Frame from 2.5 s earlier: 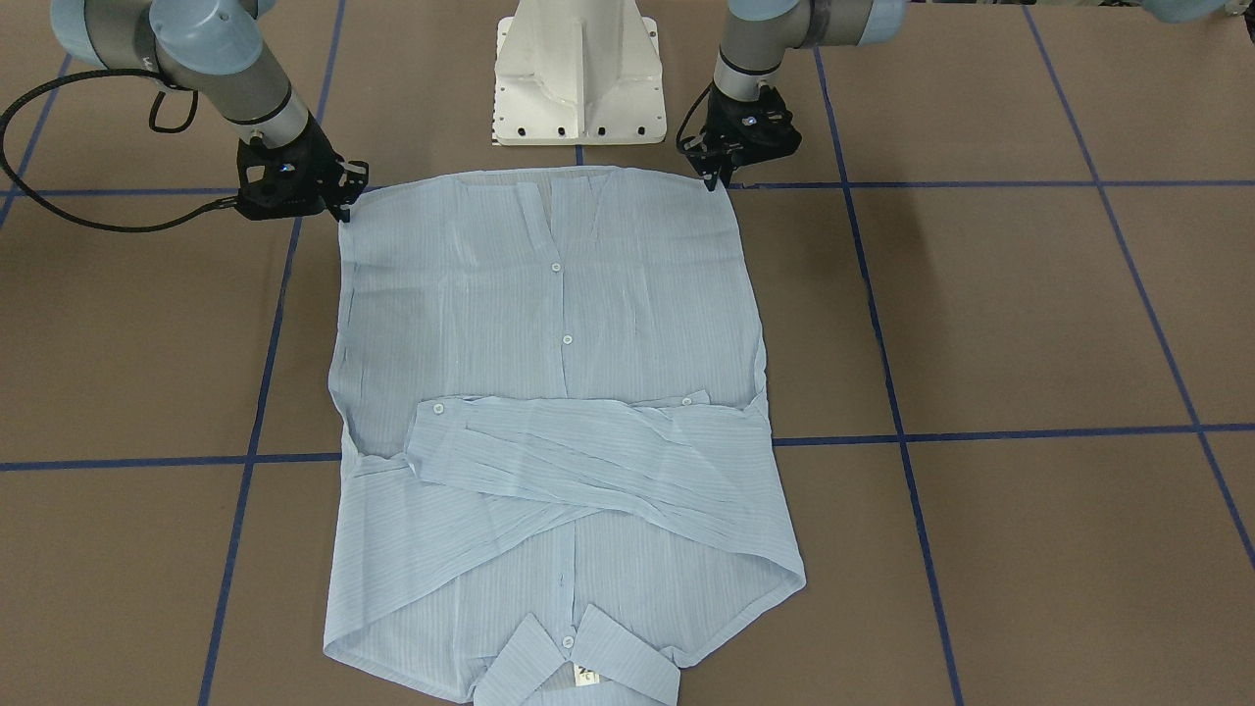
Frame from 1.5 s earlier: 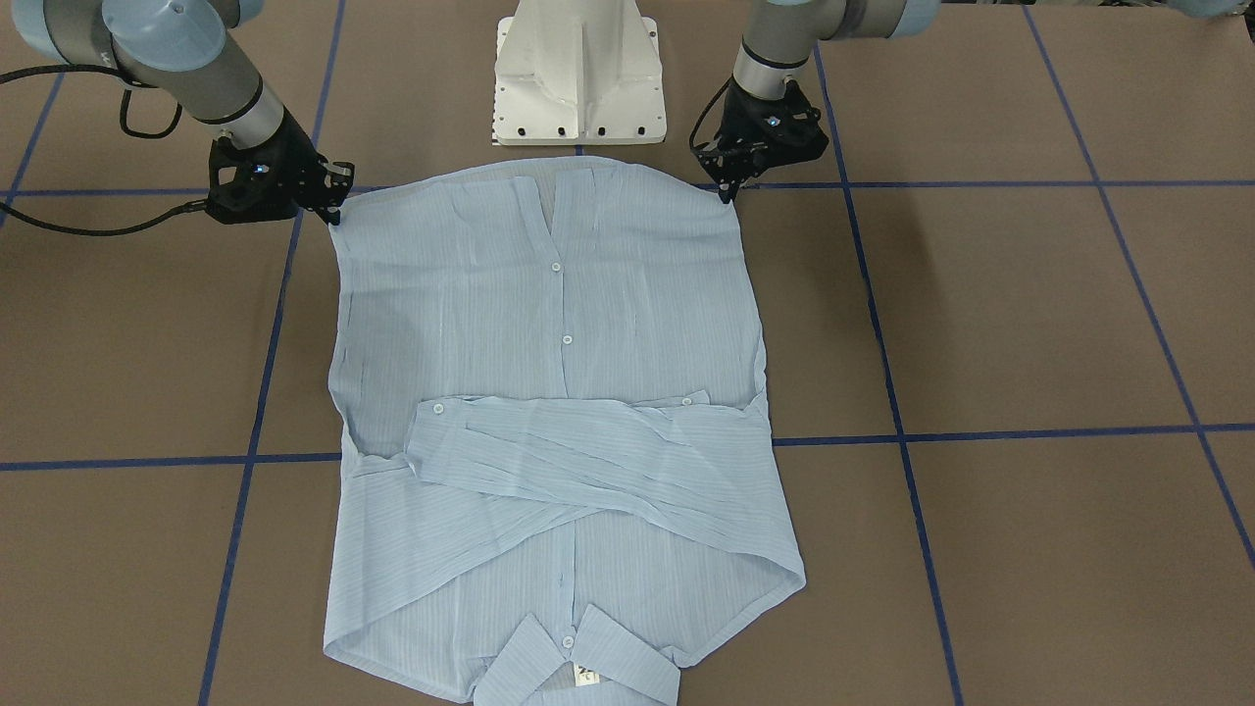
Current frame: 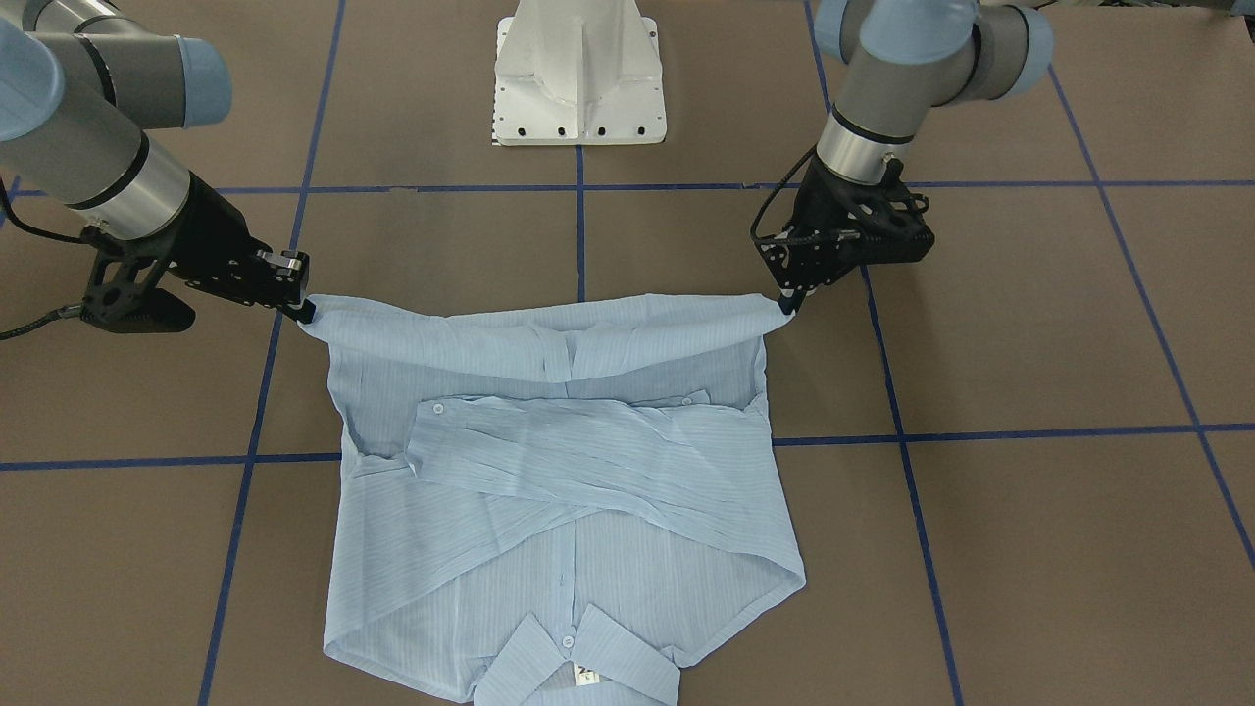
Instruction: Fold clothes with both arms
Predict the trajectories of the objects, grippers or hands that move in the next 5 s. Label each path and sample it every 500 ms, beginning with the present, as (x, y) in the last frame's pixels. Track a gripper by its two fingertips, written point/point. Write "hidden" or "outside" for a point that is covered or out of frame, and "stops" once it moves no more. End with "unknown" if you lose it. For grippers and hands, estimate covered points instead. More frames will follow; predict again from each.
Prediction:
light blue shirt: (559, 482) (560, 494) (561, 506) (561, 510) stops
robot's left gripper: (786, 309)/(786, 309) (831, 389)/(831, 389) (823, 469)/(823, 469) (832, 509)/(832, 509) (815, 540)/(815, 540) (822, 547)/(822, 547) (827, 553)/(827, 553) (834, 551)/(824, 552) (871, 540)/(813, 545) (881, 528)/(815, 532) (882, 525)/(816, 528)
robot's right gripper: (309, 315)/(309, 315) (281, 378)/(281, 378) (294, 458)/(294, 458) (296, 511)/(296, 511) (302, 560)/(302, 560) (305, 583)/(305, 583) (309, 585)/(309, 585) (355, 578)/(316, 572) (365, 505)/(290, 503) (352, 444)/(283, 444) (367, 427)/(305, 428)

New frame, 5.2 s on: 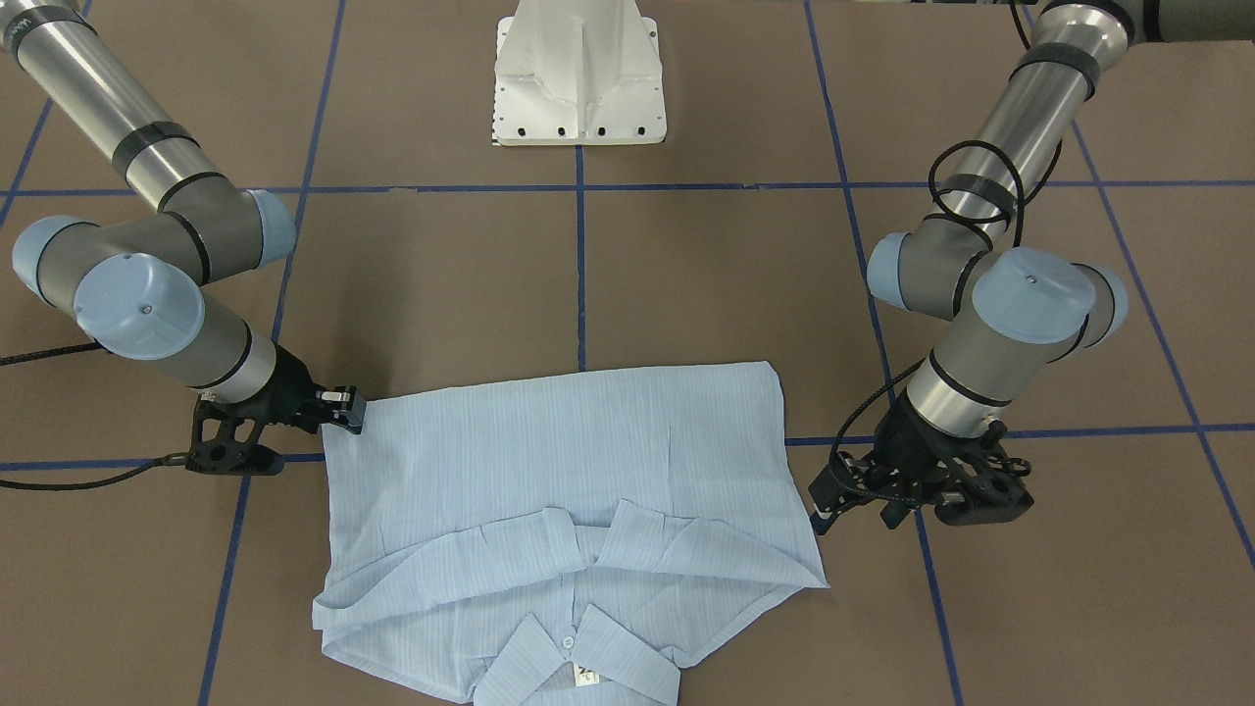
light blue shirt: (561, 516) (533, 499) (505, 483) (471, 446) (423, 355) (393, 279) (396, 230) stops
robot's left gripper: (882, 524)/(816, 528) (883, 523)/(818, 527) (884, 521)/(818, 525) (888, 516)/(822, 518) (893, 506)/(829, 507) (900, 497)/(836, 497) (896, 490)/(833, 490) (771, 408)/(714, 410) (653, 281)/(596, 286) (621, 275)/(565, 285) (609, 277)/(554, 287)
robot's right gripper: (360, 429)/(315, 429) (336, 430)/(334, 430) (323, 392)/(322, 392) (260, 264)/(260, 264) (305, 97)/(305, 97) outside outside/(347, 9) (390, 38)/(336, 77) (355, 103)/(295, 136) (350, 117)/(289, 149) (348, 122)/(288, 152)

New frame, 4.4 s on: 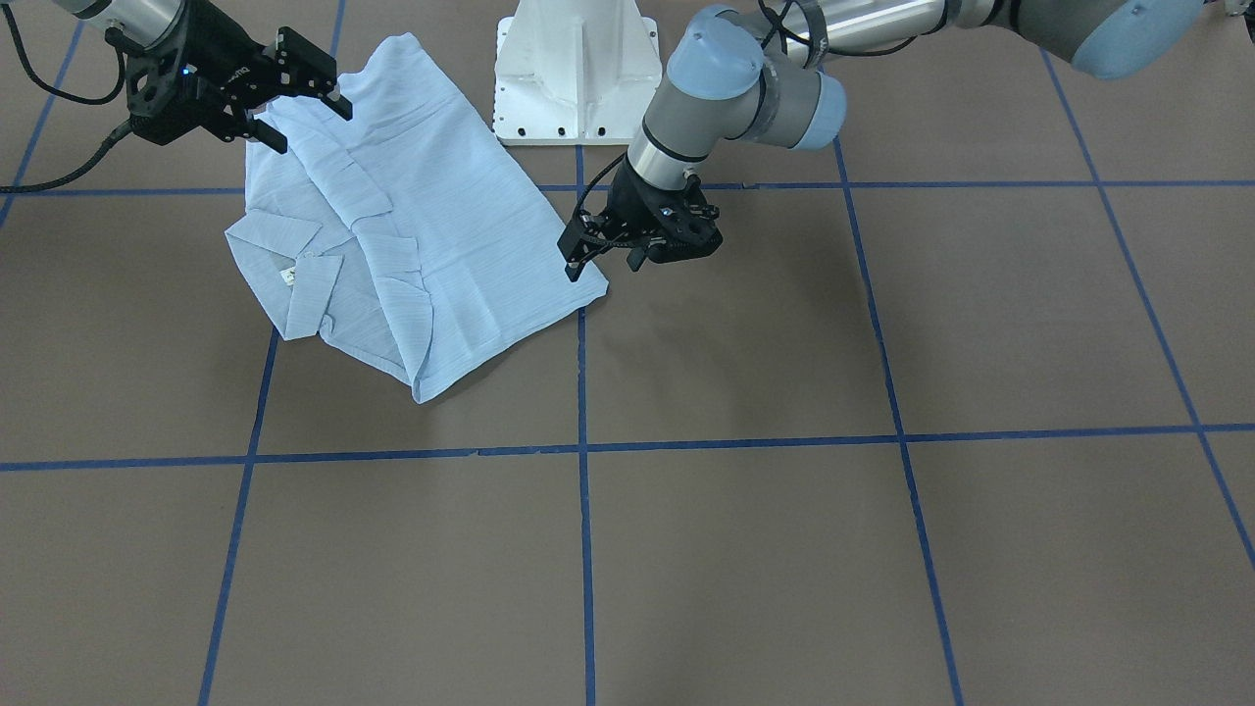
light blue shirt: (396, 229) (396, 229) (396, 229) (396, 229) (396, 229) (396, 229) (419, 248) (467, 287) (517, 345) (566, 403) (580, 420)
robot's left gripper: (627, 270)/(571, 278) (610, 277)/(555, 287) (608, 280)/(556, 290) (607, 279)/(558, 288) (600, 280)/(561, 287) (578, 280)/(575, 281) (609, 327)/(608, 327) (687, 435)/(687, 435) (699, 539)/(699, 539) (722, 577)/(721, 578) (748, 564)/(700, 576)
robot's right gripper: (350, 116)/(290, 148) (349, 121)/(288, 151) (348, 124)/(288, 154) (349, 128)/(288, 157) (352, 132)/(292, 162) (349, 135)/(288, 164) (342, 141)/(281, 170) (339, 154)/(277, 182) (336, 174)/(273, 199) (333, 185)/(269, 209) (335, 192)/(270, 216)

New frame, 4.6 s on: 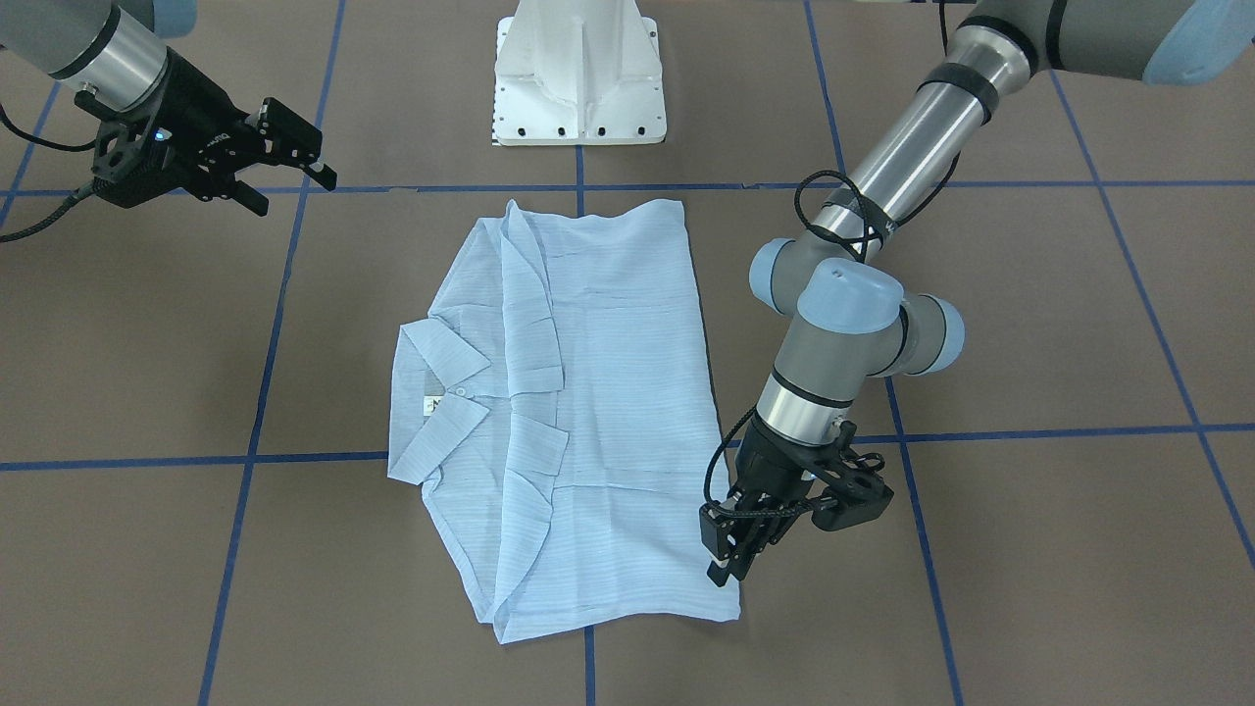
robot's left gripper: (726, 578)/(719, 579) (759, 551)/(701, 563) (812, 479)/(755, 484) (849, 397)/(787, 399) (854, 377)/(793, 378) (851, 378)/(790, 379) (846, 378)/(785, 379) (839, 378)/(778, 378) (832, 377)/(771, 377) stops
robot's right gripper: (333, 186)/(270, 210) (340, 196)/(275, 220) (406, 215)/(337, 238) (510, 230)/(440, 247) (546, 250)/(481, 263) (547, 262)/(485, 274) (542, 265)/(481, 276) (521, 265)/(458, 273) (472, 256)/(406, 262) (463, 257)/(394, 265) (500, 292)/(431, 306)

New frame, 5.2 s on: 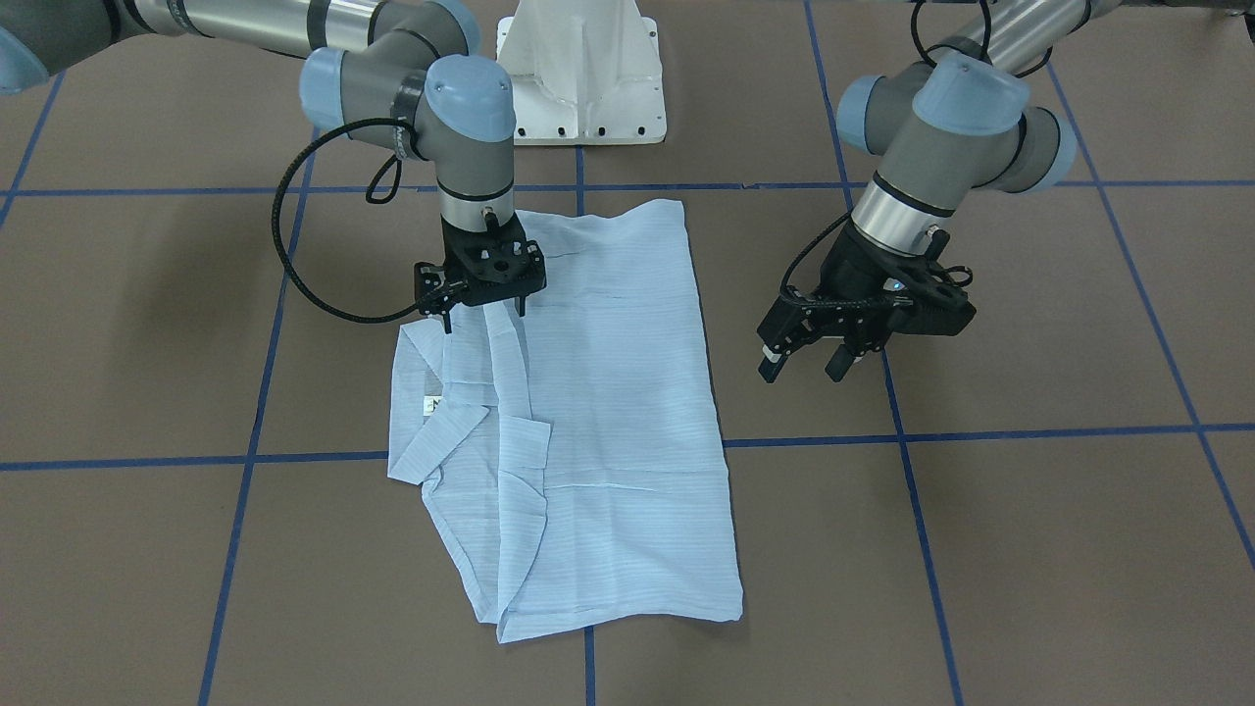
robot's left gripper: (828, 379)/(766, 379) (827, 380)/(765, 379) (819, 381)/(758, 380) (815, 382)/(752, 381) (782, 354)/(722, 352) (708, 252)/(652, 258) (683, 207)/(635, 217) (691, 203)/(647, 213) (688, 201)/(646, 211) (678, 208)/(641, 216) (669, 211)/(645, 216)
robot's right gripper: (515, 312)/(447, 328) (523, 336)/(458, 353) (481, 359)/(415, 376) (389, 389)/(315, 409) (394, 363)/(317, 388) (393, 315)/(316, 337) (404, 294)/(327, 311) (408, 291)/(332, 307) stops

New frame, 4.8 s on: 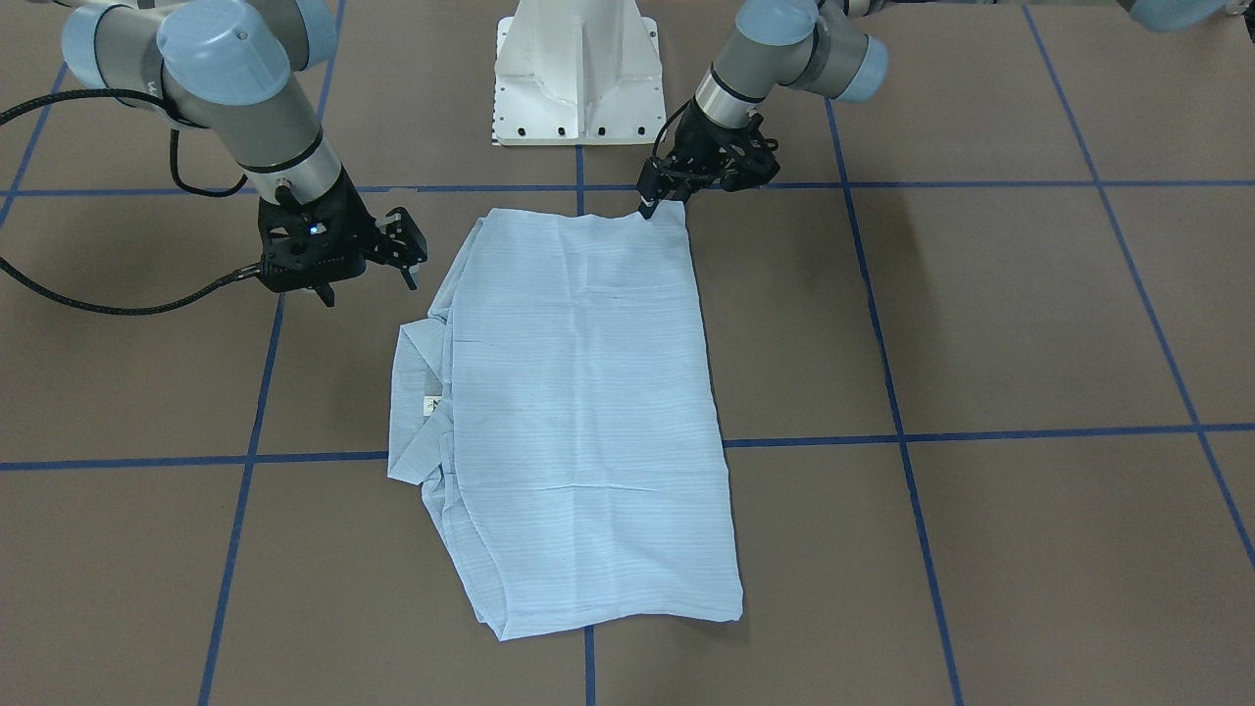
robot's left gripper: (675, 209)/(641, 216) (669, 212)/(647, 217) (684, 209)/(646, 218) (690, 210)/(648, 221) (684, 215)/(652, 224) (680, 219)/(655, 225) (667, 222)/(666, 222) (661, 214)/(660, 215) stops
robot's right gripper: (411, 287)/(335, 303) (409, 287)/(333, 303) (408, 288)/(332, 303) (409, 287)/(334, 302) (408, 287)/(333, 302) (407, 287)/(332, 302) (407, 286)/(332, 301) (418, 277)/(345, 290) (467, 243)/(399, 242) (505, 224)/(447, 209) (516, 233)/(461, 212)

